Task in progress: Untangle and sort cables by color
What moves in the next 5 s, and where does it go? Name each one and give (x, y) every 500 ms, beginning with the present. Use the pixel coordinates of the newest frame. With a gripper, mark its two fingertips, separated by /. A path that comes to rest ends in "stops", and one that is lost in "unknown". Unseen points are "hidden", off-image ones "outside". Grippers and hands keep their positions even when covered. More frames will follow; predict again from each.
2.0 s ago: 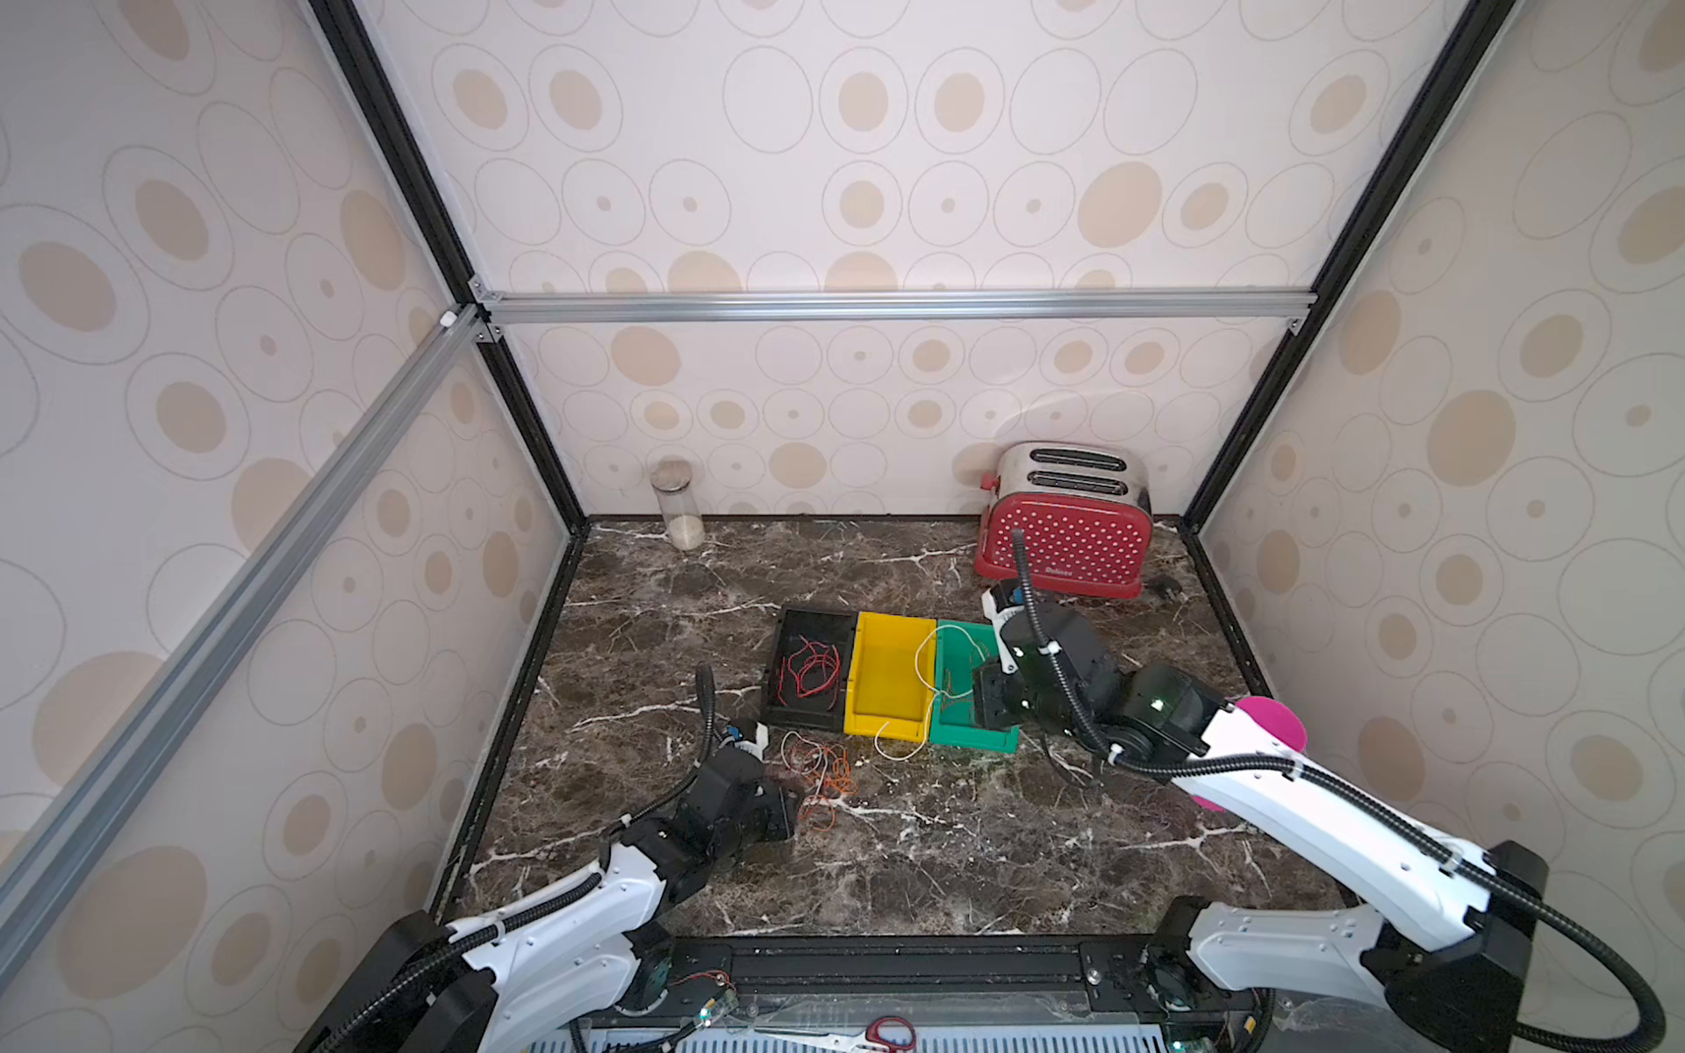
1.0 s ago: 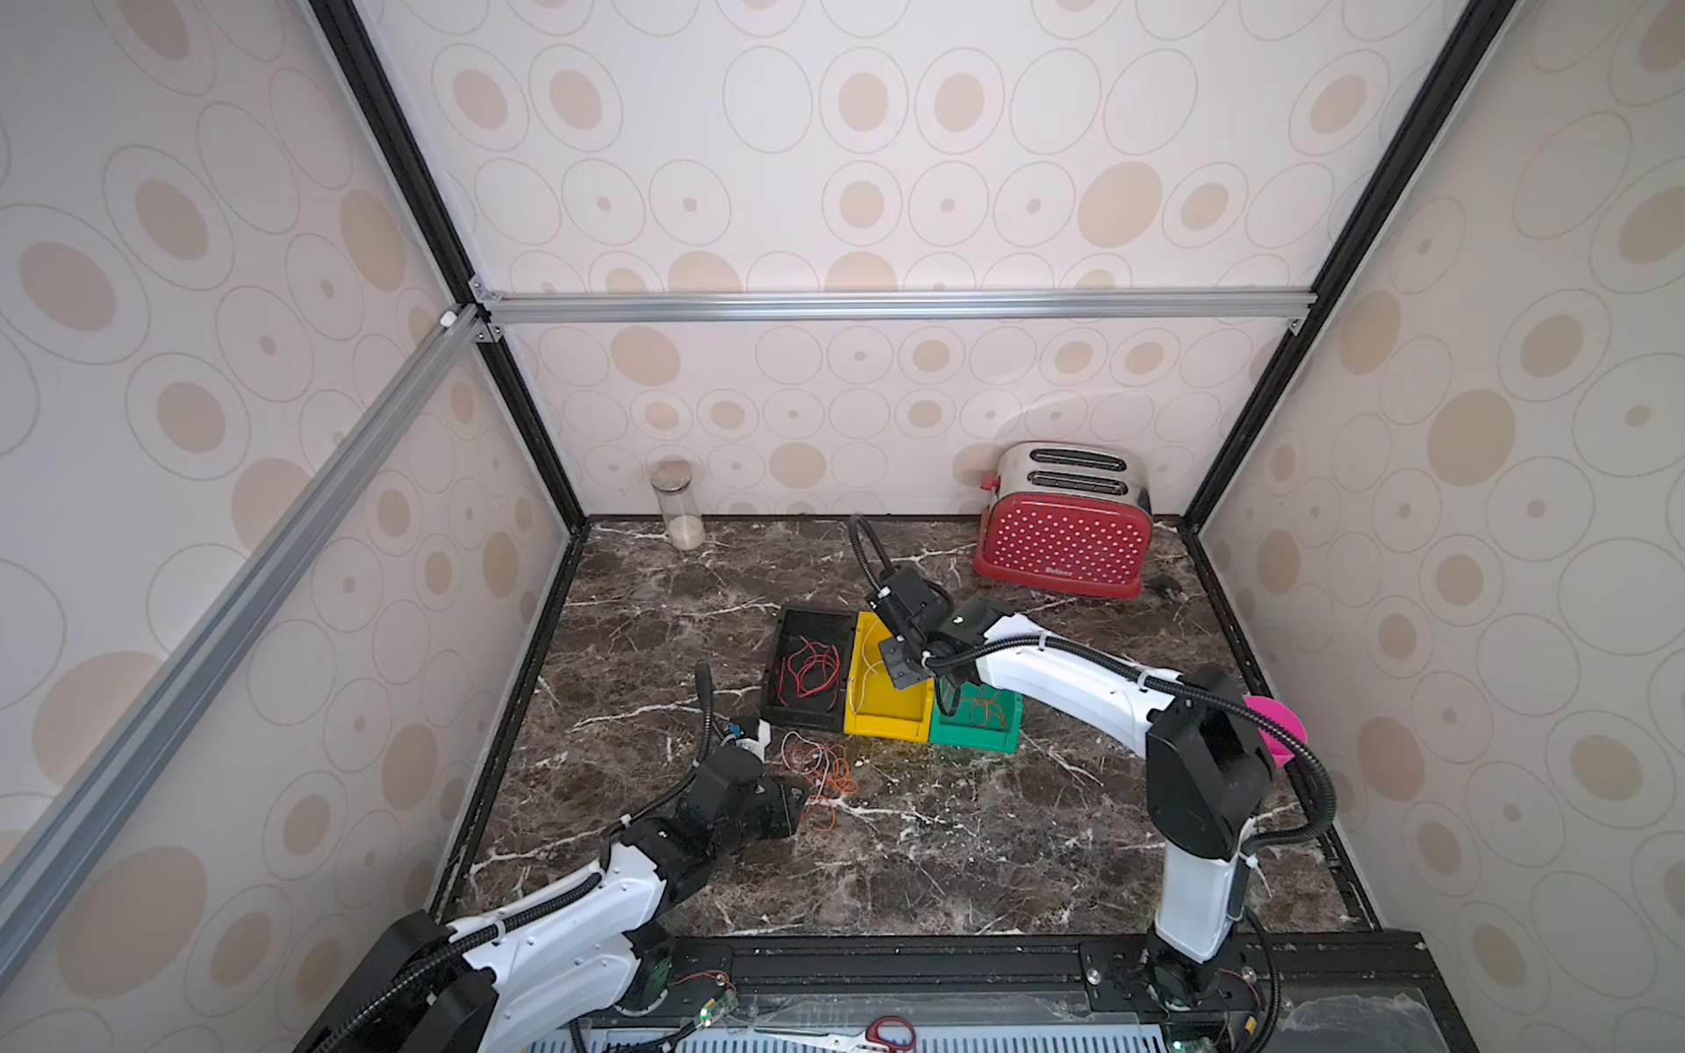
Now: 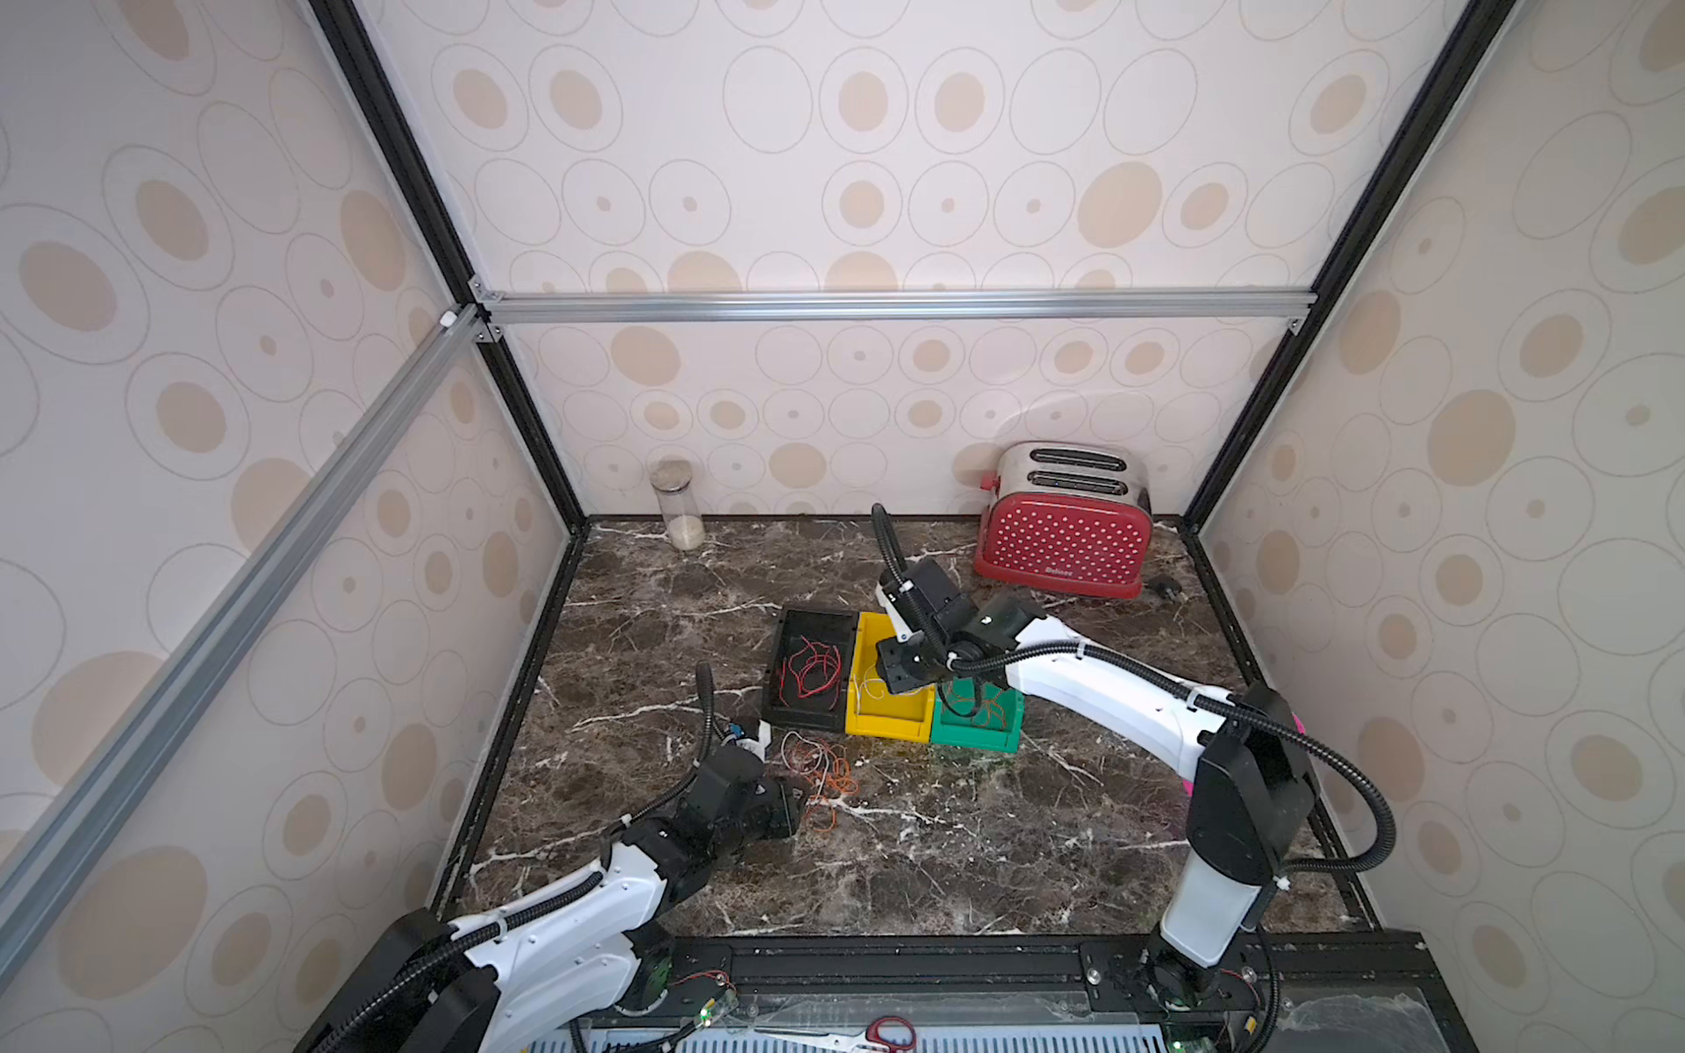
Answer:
orange cable: (827, 771) (827, 771) (827, 771) (827, 771) (827, 771) (827, 771) (827, 771) (827, 771) (827, 771) (845, 775) (878, 775)
white cable: (811, 763) (811, 763) (811, 763) (811, 763) (811, 763) (815, 766) (816, 766) (816, 766) (816, 766) (827, 772) (845, 778)
robot's left gripper: (789, 793)/(808, 789) (791, 792)/(809, 788) (790, 792)/(809, 788) (790, 793)/(808, 789) (791, 795)/(810, 791) (808, 800)/(823, 797) (826, 803)/(837, 802) (825, 800)/(837, 798) (822, 796)/(836, 794) (796, 800)/(828, 795) (797, 795)/(820, 791)
robot's right gripper: (878, 671)/(900, 664) (851, 699)/(863, 697) (866, 700)/(866, 700) (878, 690)/(888, 688) (877, 671)/(905, 664) (882, 709)/(908, 701) (876, 802)/(895, 794) (856, 821)/(872, 814) (850, 816)/(850, 816) (880, 799)/(880, 799) (960, 759)/(960, 759)

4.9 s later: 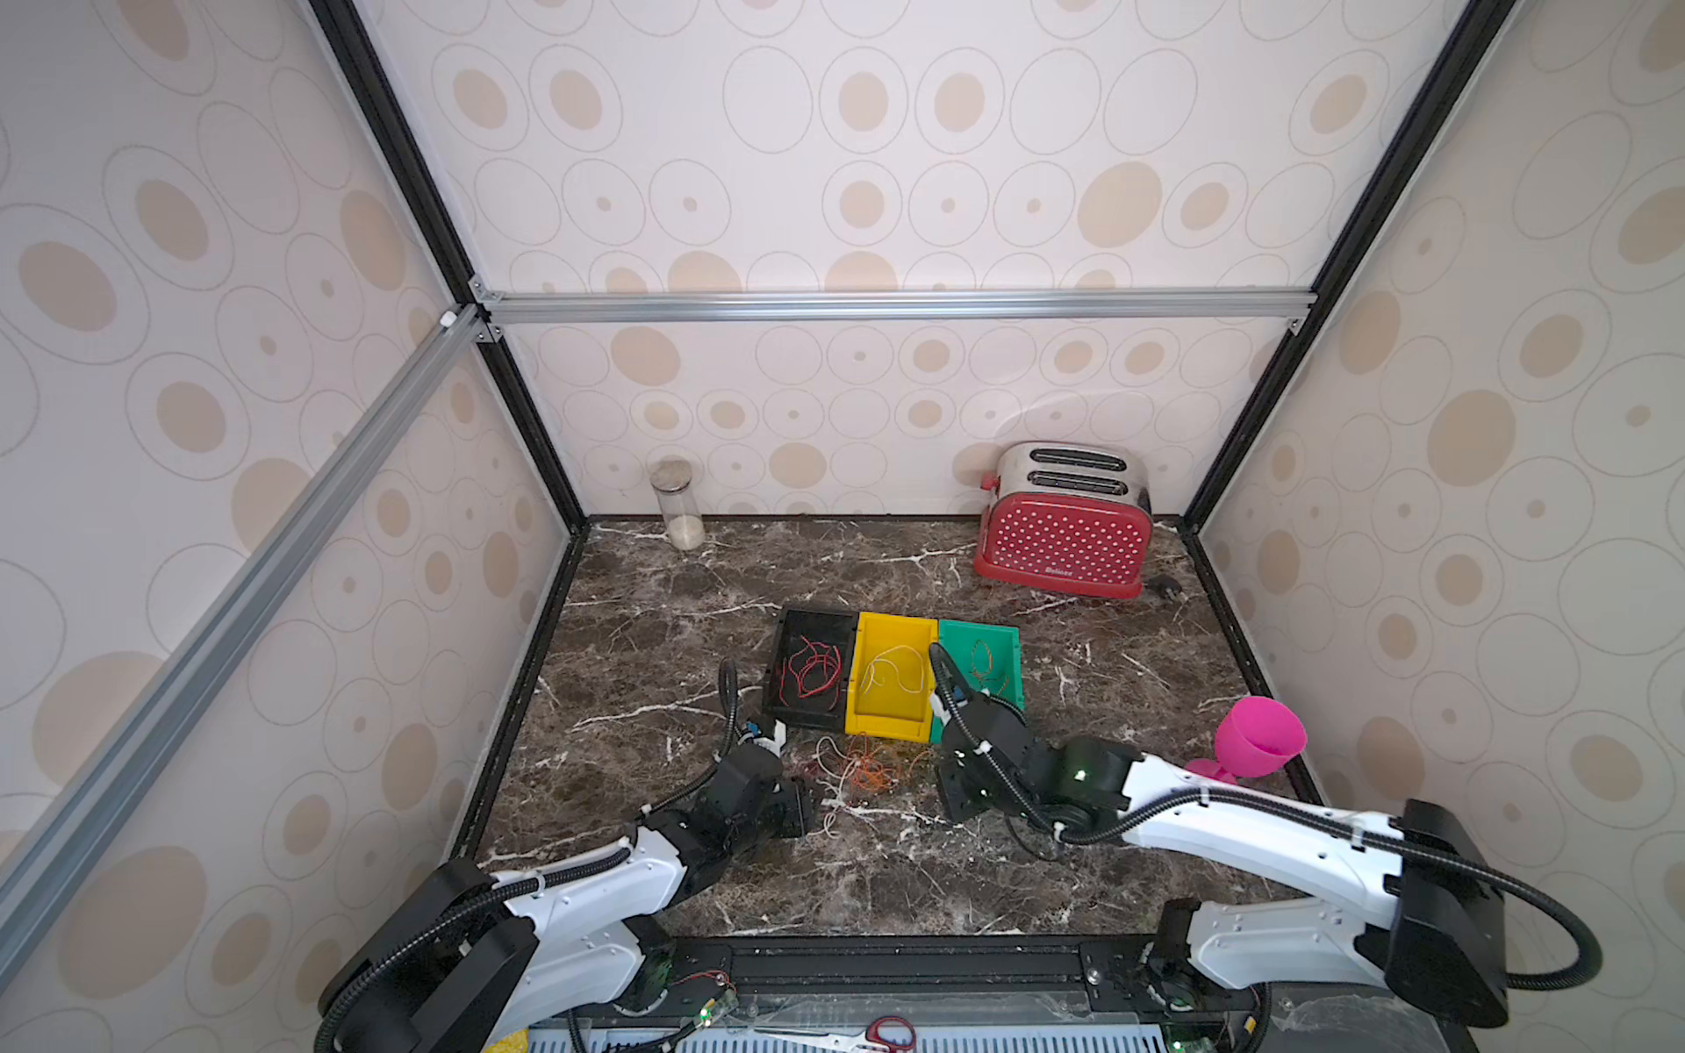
orange cable: (866, 779) (923, 760) (980, 741) (1004, 740) (979, 767) (955, 794) (940, 811) stops
white cable: (840, 779) (866, 774) (893, 769) (909, 771) (910, 782) (910, 793) (914, 800) stops
red cable: (819, 766) (823, 764) (827, 762) (831, 763) (837, 767) (842, 771) (852, 777) (871, 786) (890, 792) stops
robot's left gripper: (797, 795)/(822, 791) (800, 797)/(804, 796) (794, 795)/(794, 795) (793, 791)/(794, 791) (787, 793)/(808, 791) (797, 759)/(836, 757) (833, 773)/(872, 777) (866, 776)/(903, 785) stops
robot's right gripper: (942, 769)/(942, 769) (1011, 731)/(1011, 731) (1084, 697)/(1084, 697) (1192, 690)/(1192, 690) (1104, 700)/(1104, 700) (1033, 754)/(1033, 754) (1059, 808)/(1059, 808) (1050, 819)/(1071, 819) (977, 791)/(1010, 784) (964, 790)/(995, 784) (958, 801)/(968, 798)

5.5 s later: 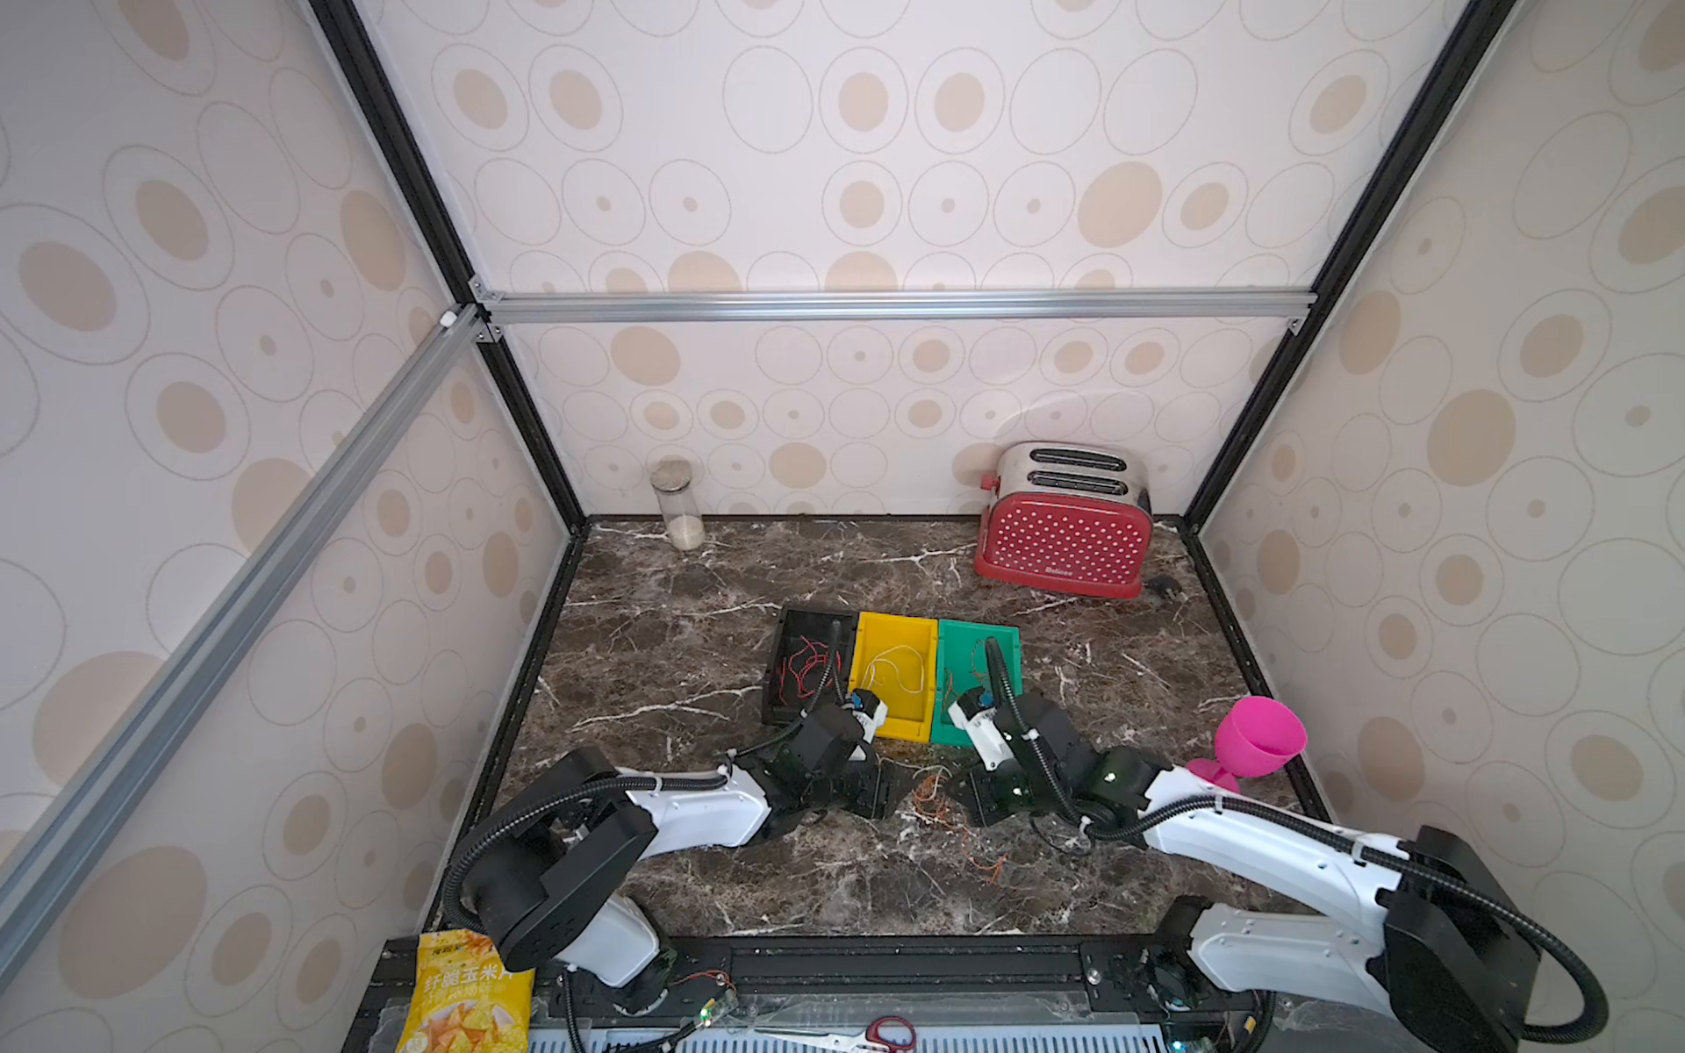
orange cable: (935, 806) (929, 812) (943, 792) (1027, 733) (1086, 706) (1106, 699) (1056, 729) (1009, 772) (1010, 794) (1014, 810) (1027, 804)
white cable: (924, 800) (919, 806) (919, 792) (935, 756) (940, 741) (943, 739) (942, 752) (940, 770) (942, 785) stops
red cable: (890, 792) (889, 791) (885, 784) (866, 773) (850, 770) (842, 769) (842, 769) (845, 770) stops
robot's left gripper: (877, 777)/(912, 785) (880, 781)/(909, 788) (882, 790)/(883, 790) (864, 786)/(864, 786) (852, 783)/(852, 783) (834, 778)/(835, 778) (811, 783)/(851, 786) (846, 749)/(885, 759) (878, 768)/(910, 778) (885, 758)/(913, 771) (903, 756)/(915, 762)
robot's right gripper: (947, 788)/(947, 788) (936, 803)/(936, 803) (965, 761)/(965, 761) (1058, 704)/(1058, 704) (1157, 686)/(1157, 686) (1232, 677)/(1232, 677) (1095, 688)/(1095, 688) (1015, 736)/(1015, 736) (1015, 770)/(1015, 770) stops

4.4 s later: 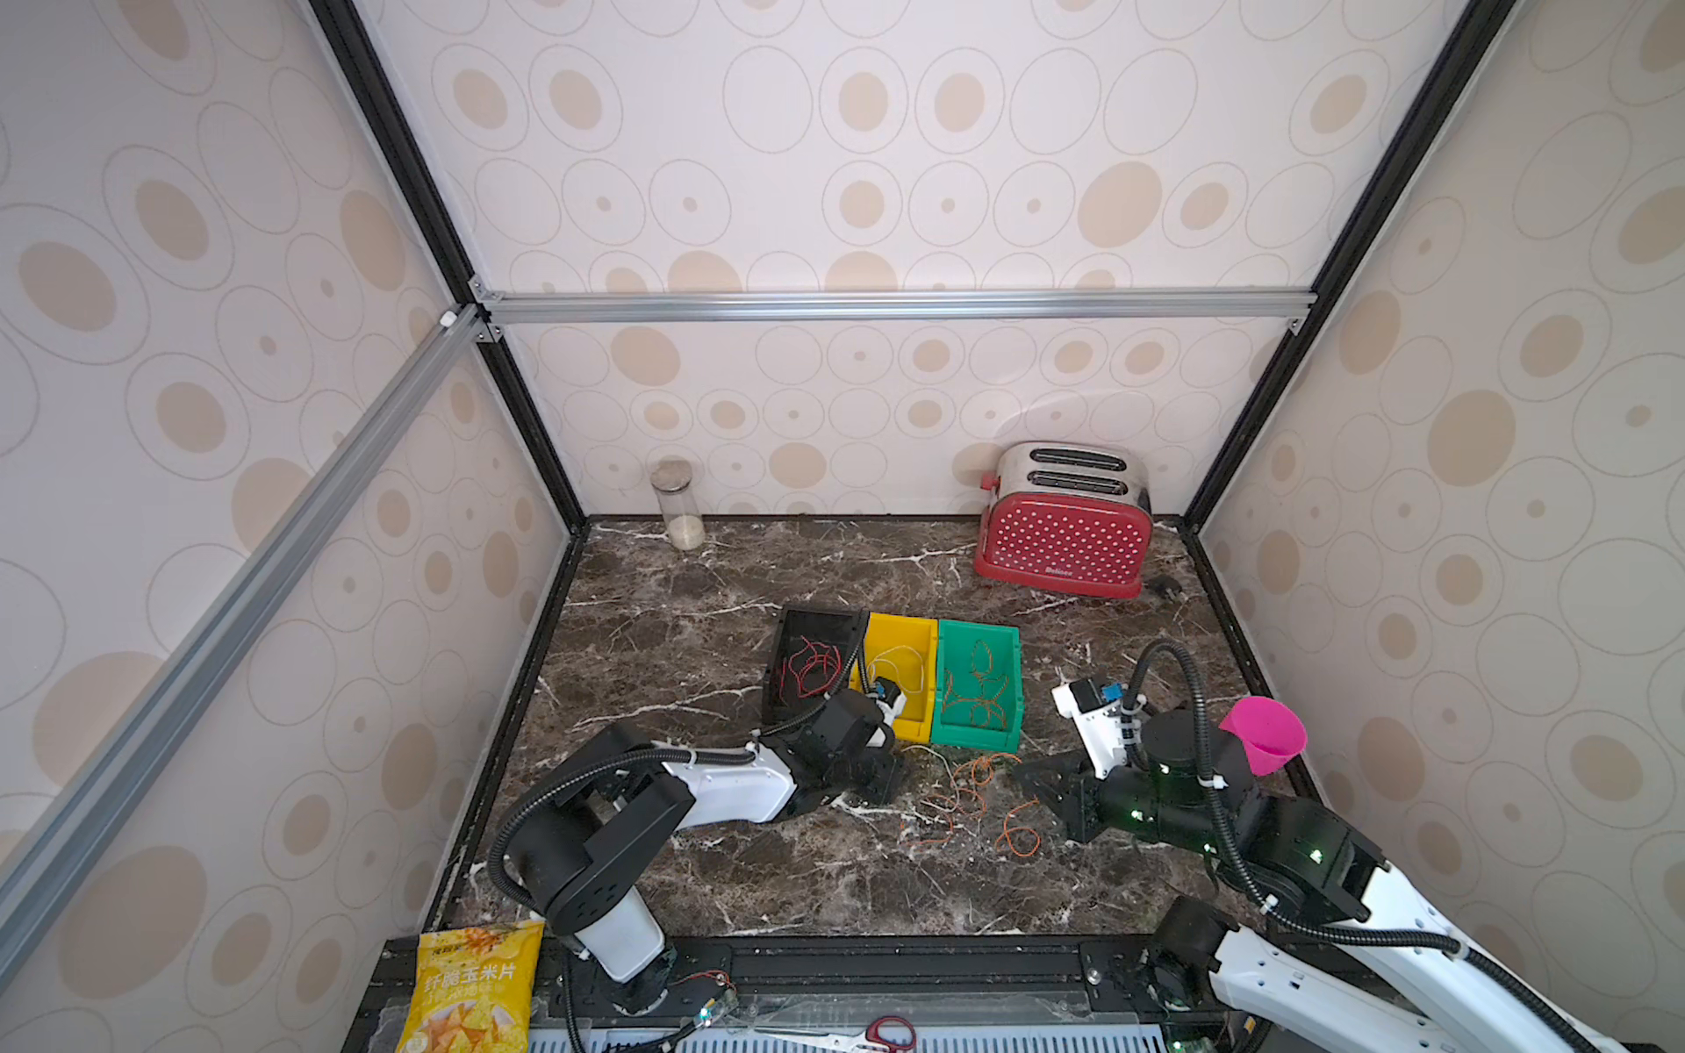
orange cable: (1011, 811) (1024, 805) (1037, 799) (1033, 796) (1008, 806) (955, 836) (959, 849) (964, 850) (977, 851) (996, 836) (1045, 797)
white cable: (943, 798) (944, 798) (945, 798) (936, 797) (924, 795) (903, 810) (906, 822) (913, 824) (923, 830) (927, 827) (924, 804)
red cable: (856, 774) (856, 774) (856, 774) (842, 768) (827, 762) (816, 759) (820, 762) (834, 768) hidden hidden hidden
robot's left gripper: (884, 758)/(914, 771) (898, 753)/(917, 762) (896, 770)/(897, 770) (853, 785)/(853, 785) (807, 792)/(807, 792) (780, 797)/(797, 795) (841, 780)/(876, 782) (886, 763)/(924, 769) (904, 756)/(938, 768) (887, 773)/(896, 776) (862, 785)/(864, 786)
robot's right gripper: (1018, 771)/(1018, 771) (1015, 775)/(1015, 775) (1039, 760)/(1039, 760) (1089, 747)/(1089, 747) (1043, 757)/(1043, 757) (959, 805)/(959, 805) (979, 822)/(979, 822) (983, 824)/(983, 824) (997, 823)/(997, 823) (1014, 806)/(1014, 806) (1064, 768)/(1064, 768)

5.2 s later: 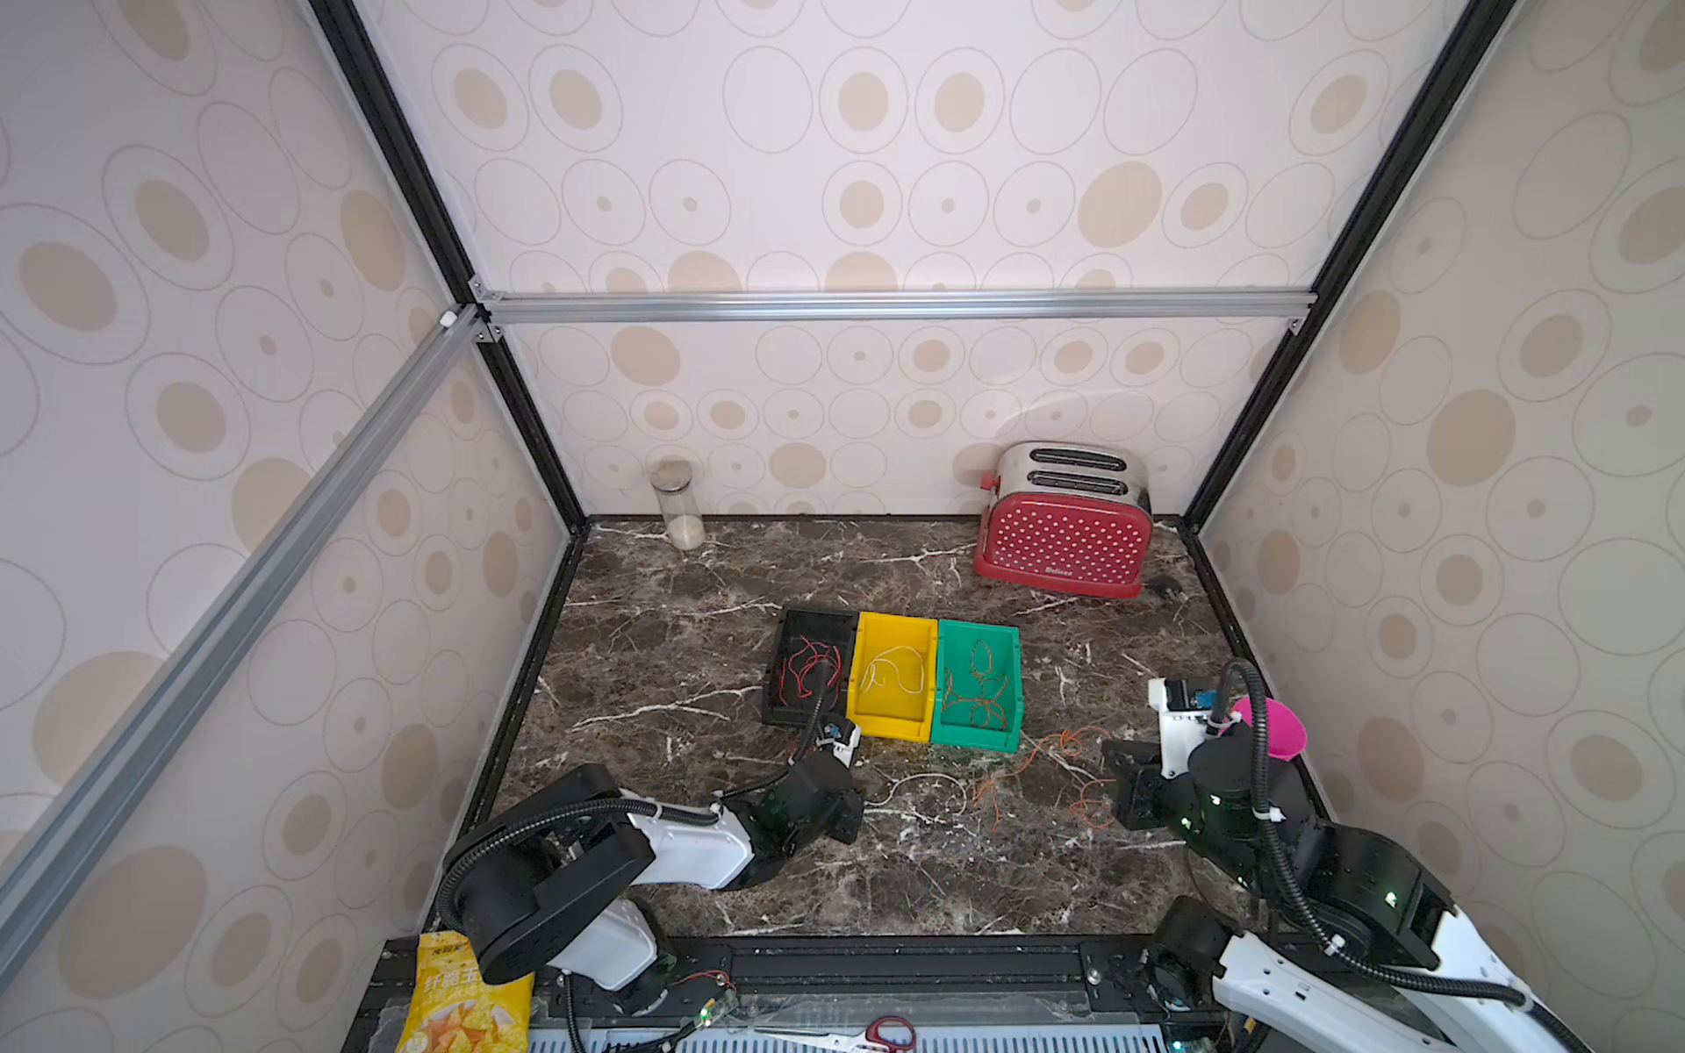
orange cable: (1071, 774) (1177, 779) (1169, 774) (1046, 715) (990, 671) (985, 679) stops
white cable: (919, 800) (908, 800) (908, 800) (903, 803) (903, 803) (903, 803) (903, 803) (903, 805) (895, 806) (857, 827) (842, 835)
robot's left gripper: (856, 787)/(859, 788) (853, 789)/(854, 790) (851, 786)/(859, 788) (841, 794)/(856, 799) (842, 795)/(857, 800) (842, 795)/(858, 800) (842, 795)/(858, 799) (841, 796)/(868, 804) (843, 772)/(879, 783) (786, 766)/(824, 766) (784, 775)/(808, 771)
robot's right gripper: (1106, 745)/(1106, 745) (1221, 744)/(1221, 744) (1195, 733)/(1195, 733) (1056, 681)/(1056, 681) (1013, 628)/(1013, 628) (990, 617)/(990, 617) (990, 664)/(990, 664) (970, 672)/(997, 673) (974, 659)/(1006, 658) (896, 767)/(927, 757) (839, 800)/(865, 796)

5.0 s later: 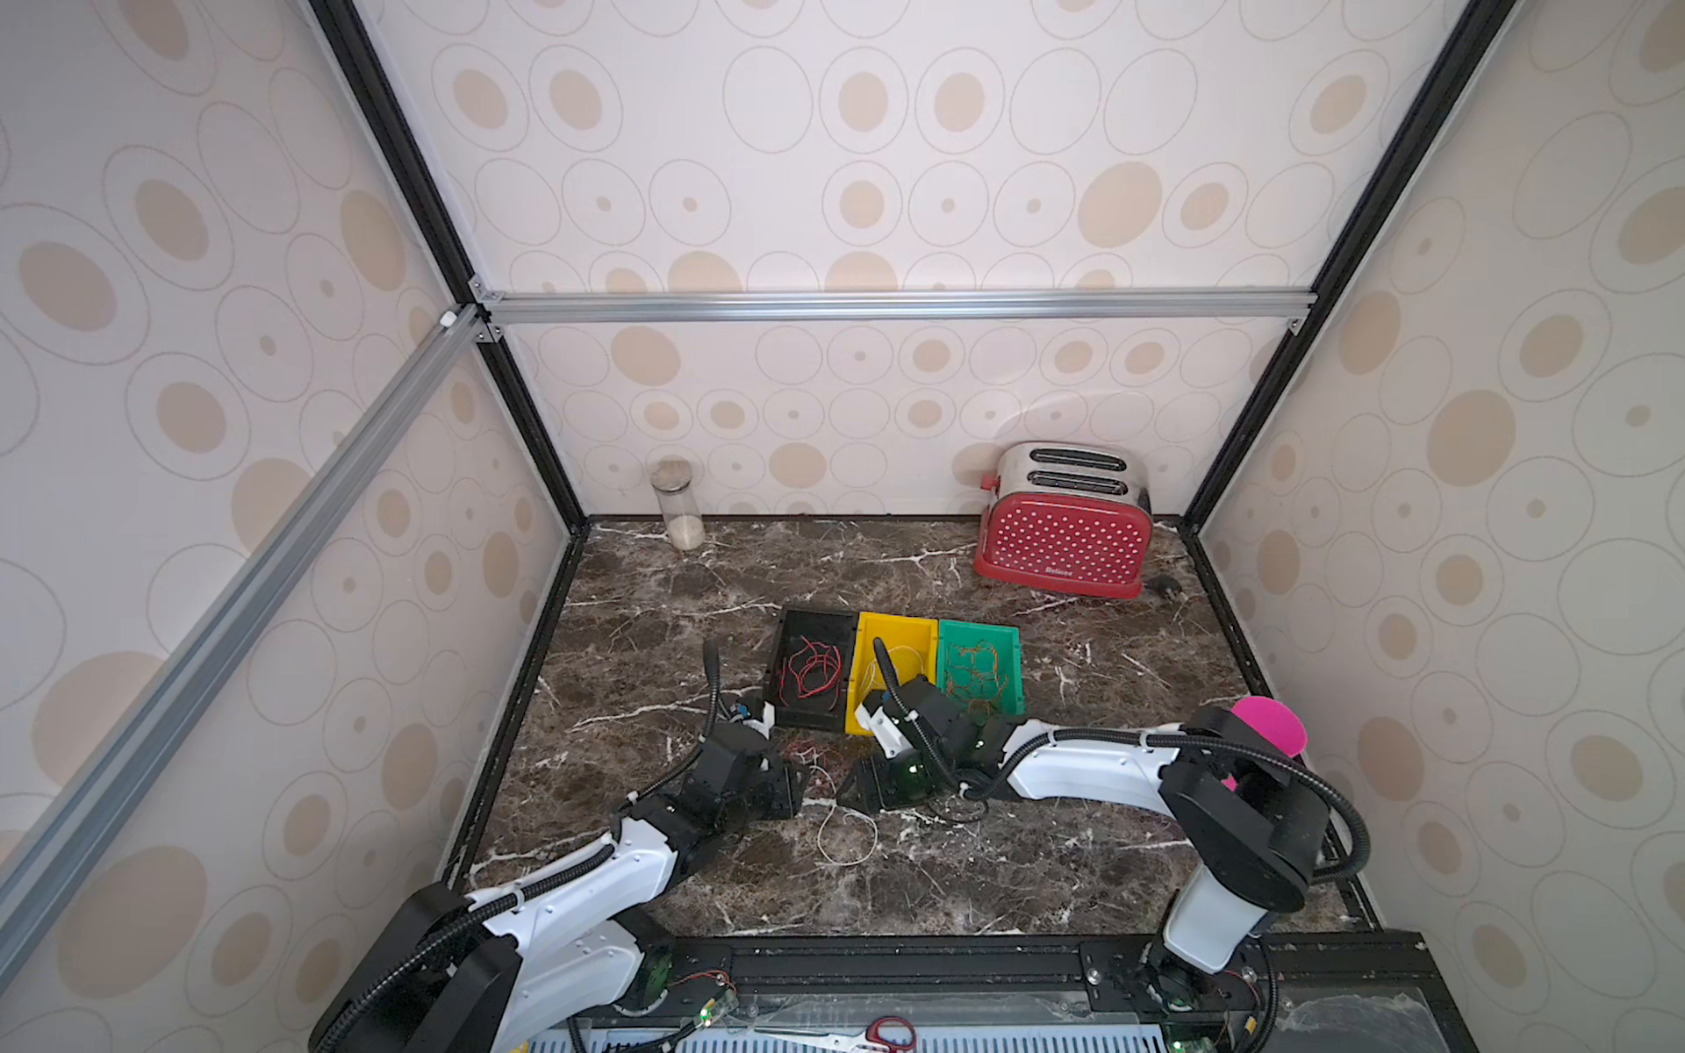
white cable: (842, 835) (842, 832) (866, 824) (881, 803) (903, 774) (935, 740) (1004, 691) (1153, 605) (990, 645) (935, 634) (910, 647)
robot's right gripper: (839, 799)/(865, 796) (818, 807)/(831, 808) (849, 808)/(849, 808) (903, 802)/(903, 802) (945, 769)/(945, 769) (1002, 731)/(1002, 731) (1081, 668)/(1081, 668) (1163, 623)/(1163, 623) (1052, 623)/(1052, 623) (961, 617)/(961, 617) (933, 618)/(933, 618)

